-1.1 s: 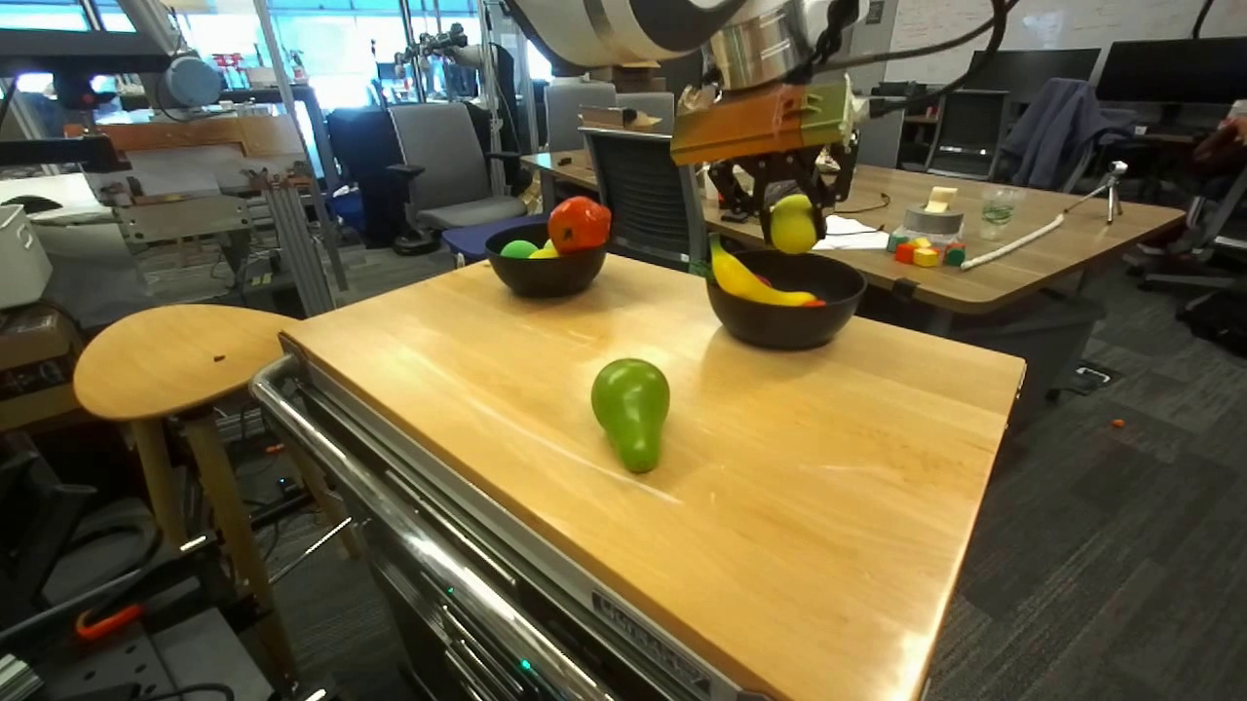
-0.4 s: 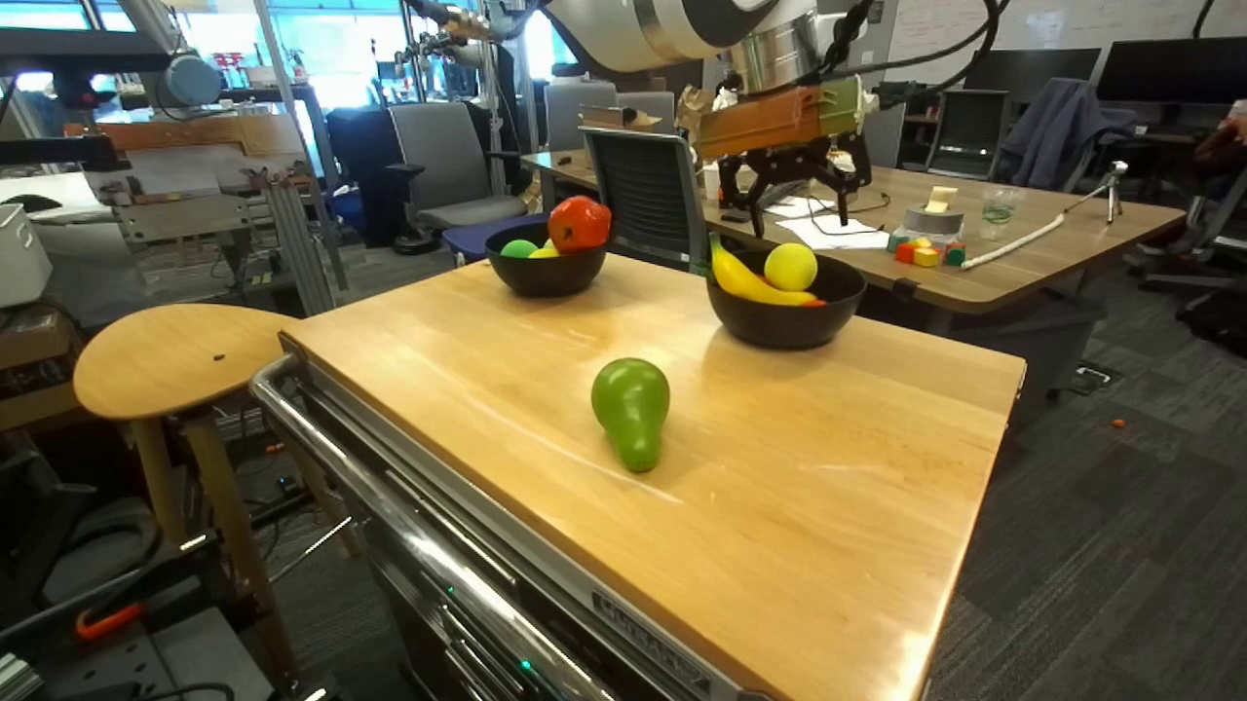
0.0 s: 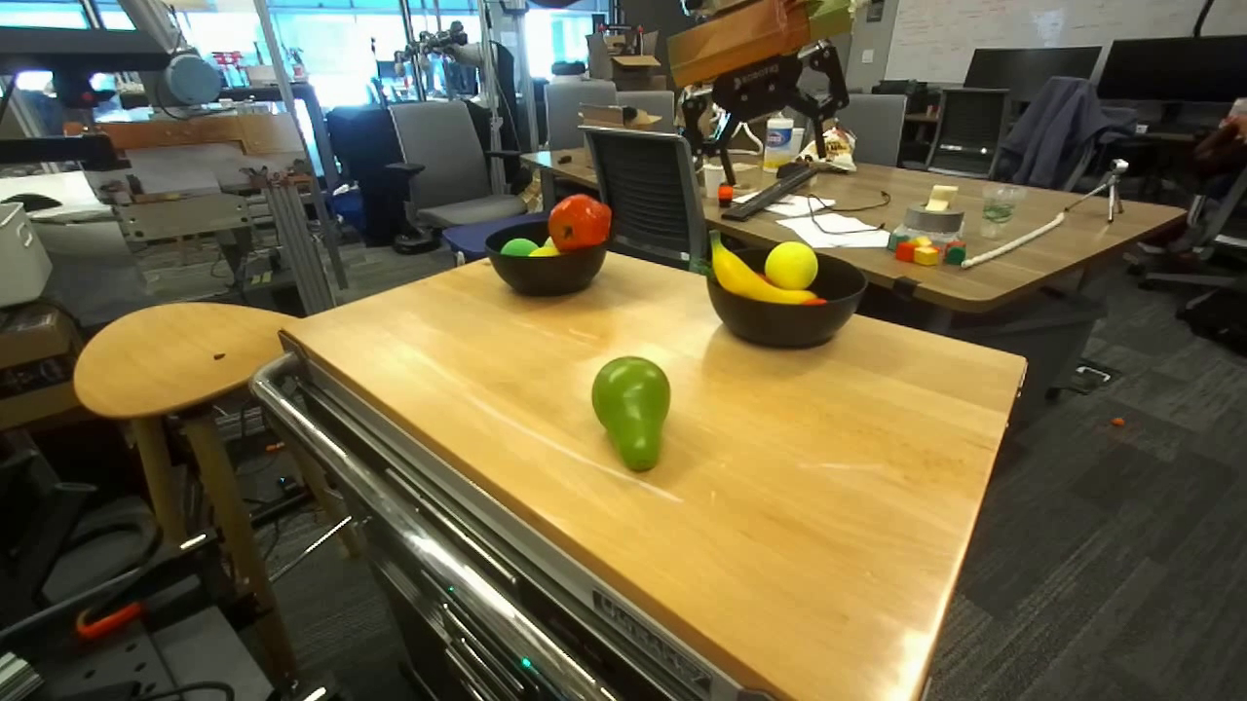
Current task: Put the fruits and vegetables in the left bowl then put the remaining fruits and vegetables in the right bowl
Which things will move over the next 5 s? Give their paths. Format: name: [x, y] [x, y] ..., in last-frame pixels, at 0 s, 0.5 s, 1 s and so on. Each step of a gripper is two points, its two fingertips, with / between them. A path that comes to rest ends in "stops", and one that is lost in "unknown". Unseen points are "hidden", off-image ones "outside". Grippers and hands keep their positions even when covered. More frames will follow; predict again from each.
gripper: [818, 158]/[737, 185] [799, 133]/[712, 167] [754, 107]/[670, 146] [744, 241]/[653, 264] [686, 128]/[588, 187] [574, 262]/[475, 287] [620, 287]/[522, 313] [677, 354]/[578, 372] [701, 398]/[608, 408] [656, 366]/[619, 367] [622, 193]/[594, 195]

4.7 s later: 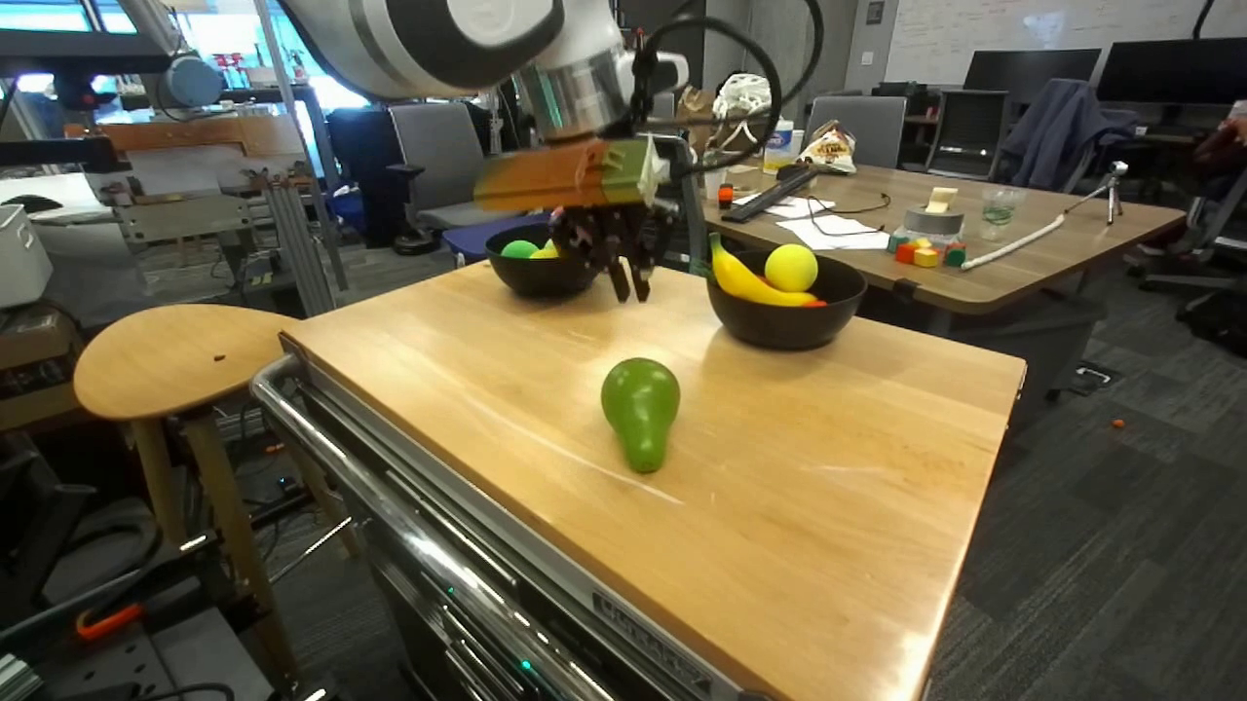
green avocado: [641, 409] [640, 409] [632, 409] [641, 409] [639, 409] [631, 409] [623, 405] [653, 239] [715, 111] [770, 237] [785, 262]
yellow banana: [752, 282] [752, 282] [752, 282] [752, 282] [752, 282] [752, 282] [752, 282] [752, 282] [752, 282] [750, 279] [782, 283]
small red fruit: [807, 310] [807, 310] [807, 310] [807, 310] [807, 310] [807, 310] [807, 310] [807, 310] [807, 310] [810, 304] [837, 290]
gripper: [644, 293]/[625, 294] [626, 192]/[582, 193] [641, 218]/[568, 221] [639, 311]/[540, 310] [711, 380]/[600, 395] [687, 431]/[586, 433] [660, 436]/[597, 432] [686, 282]/[628, 282] [748, 144]/[697, 150] [787, 268]/[742, 270] [822, 293]/[778, 295]

